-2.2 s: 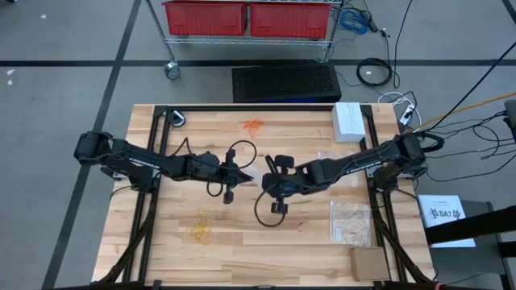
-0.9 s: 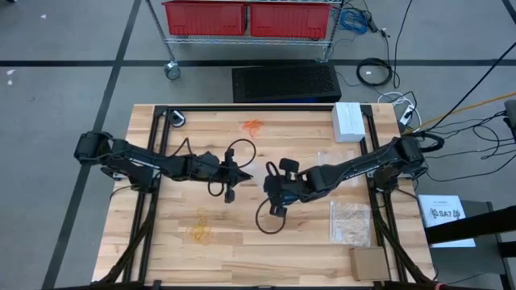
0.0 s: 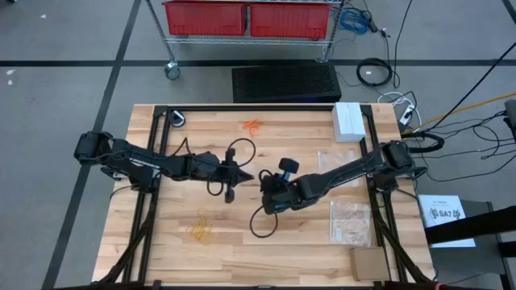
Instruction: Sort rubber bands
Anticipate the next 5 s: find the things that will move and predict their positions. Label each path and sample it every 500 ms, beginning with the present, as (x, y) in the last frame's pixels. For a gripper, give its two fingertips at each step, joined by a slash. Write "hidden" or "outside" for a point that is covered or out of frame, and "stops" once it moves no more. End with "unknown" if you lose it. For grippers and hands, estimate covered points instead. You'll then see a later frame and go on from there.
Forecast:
robot's left gripper: (254, 177)/(254, 177) (256, 178)/(255, 185) (252, 163)/(253, 172) (251, 171)/(251, 179) (256, 171)/(256, 179) (256, 176)/(256, 176) (256, 174)/(256, 174) (255, 173)/(255, 173) (255, 174)/(255, 174) (255, 174)/(255, 174) (254, 180)/(254, 180)

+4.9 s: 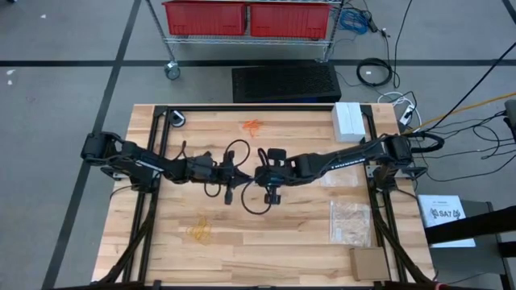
small clear plastic bag: (258, 179) (255, 182) (252, 185) (251, 187) (252, 187) (250, 186) (248, 184) (246, 178) (241, 166) (236, 155) (230, 148)
robot's left gripper: (254, 179)/(254, 179) (253, 182)/(253, 182) (253, 181)/(253, 181) (253, 181)/(253, 181) (256, 181)/(256, 181) (256, 181)/(256, 181) (254, 179)/(254, 179) (249, 179)/(249, 179) (239, 172)/(239, 172) (224, 155)/(224, 155) (210, 139)/(210, 139)
robot's right gripper: (262, 177)/(262, 177) (259, 183)/(259, 183) (256, 183)/(256, 181) (252, 192)/(253, 182) (255, 182)/(255, 182) (251, 180)/(251, 180) (250, 183)/(250, 183) (245, 179)/(246, 174) (243, 182)/(245, 175) (246, 179)/(248, 170) (235, 184)/(236, 175)

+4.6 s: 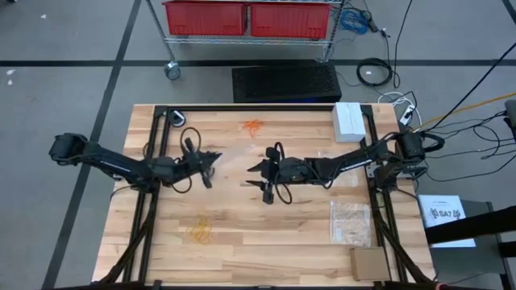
small clear plastic bag: (235, 153) (229, 146) (223, 140) (219, 138) (217, 140) (219, 143) (223, 148) (223, 153) stops
robot's left gripper: (222, 152)/(222, 152) (209, 138)/(209, 138) (205, 140)/(205, 140) (204, 141)/(204, 141) (204, 142)/(204, 142) (206, 145)/(206, 145) (209, 152)/(209, 152) stops
robot's right gripper: (246, 180)/(248, 170) (229, 185)/(230, 176) (217, 183)/(214, 171) (211, 174)/(208, 162) (220, 182)/(218, 174) (228, 193)/(228, 193) (225, 174)/(225, 174) (257, 182)/(257, 182) (262, 182)/(262, 182) (261, 187)/(262, 179) (262, 190)/(264, 178)

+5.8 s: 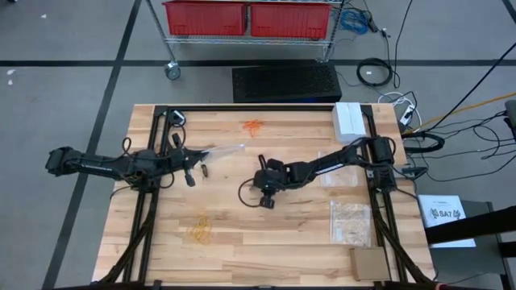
small clear plastic bag: (223, 152) (224, 153) (227, 154) (234, 153) (239, 155) (244, 160) (245, 163) stops
black rubber band bundle: hidden hidden (238, 145) (239, 150) hidden (240, 161) (243, 163) (244, 164) (245, 163) (245, 163) (248, 167)
robot's left gripper: (209, 152)/(209, 152) (210, 153)/(210, 153) (211, 153)/(211, 153) (220, 153)/(220, 153) (226, 157)/(226, 157) (230, 161)/(230, 161) stops
robot's right gripper: (259, 186)/(259, 185) (248, 165)/(248, 165) (247, 141)/(247, 141) (247, 148)/(247, 148) (248, 153)/(248, 153) (245, 158)/(245, 158) (245, 166)/(245, 159) (253, 163)/(253, 155) (272, 167)/(272, 160) (274, 175)/(276, 169) (270, 174)/(271, 166)

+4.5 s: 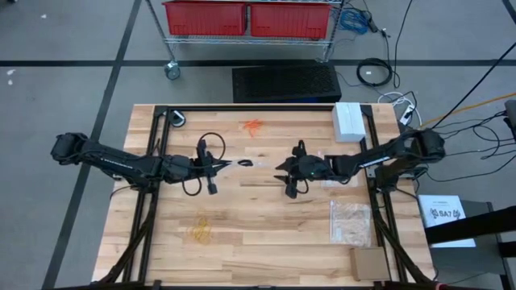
small clear plastic bag: (244, 164) (246, 167) (246, 165) (246, 166) (244, 170) (243, 168) (246, 164) (246, 164) (235, 151) (225, 141) (213, 133)
black rubber band bundle: (245, 163) (248, 167) (247, 165) (248, 165) (248, 170) (251, 168) (253, 162) (253, 166) (237, 149) (227, 140) (217, 133)
robot's left gripper: (231, 162)/(231, 162) (233, 164)/(233, 164) (233, 163)/(233, 163) (233, 163)/(233, 163) (233, 163)/(233, 163) (233, 165)/(233, 165) (233, 167)/(233, 167) (233, 162)/(233, 162) (223, 149)/(223, 149) (209, 138)/(209, 138) (199, 133)/(199, 133)
robot's right gripper: (274, 175)/(276, 169) (270, 174)/(271, 166) (266, 170)/(268, 160) (263, 172)/(265, 164) (258, 168)/(258, 167) (257, 164)/(257, 164) (262, 159)/(262, 159) (269, 161)/(269, 160) (272, 162)/(273, 155) (265, 176)/(266, 167) (243, 181)/(245, 172)

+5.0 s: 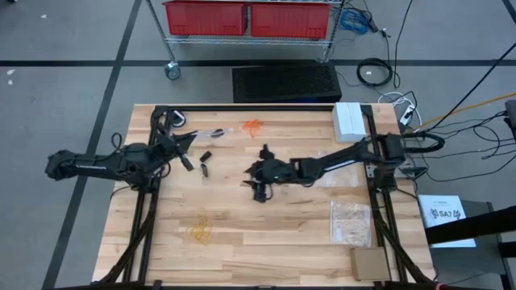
dark brown rubber band bundle: (205, 170) (205, 170) (205, 170) (205, 170) (208, 162) (212, 152) (215, 143) (217, 140) (217, 140) (217, 141) (220, 143)
robot's right gripper: (243, 181)/(245, 172) (207, 180)/(212, 167) (202, 178)/(208, 167) (203, 177)/(209, 167) (206, 171)/(206, 171) (211, 174)/(211, 174) (223, 142)/(223, 142) (225, 136)/(225, 136) stops

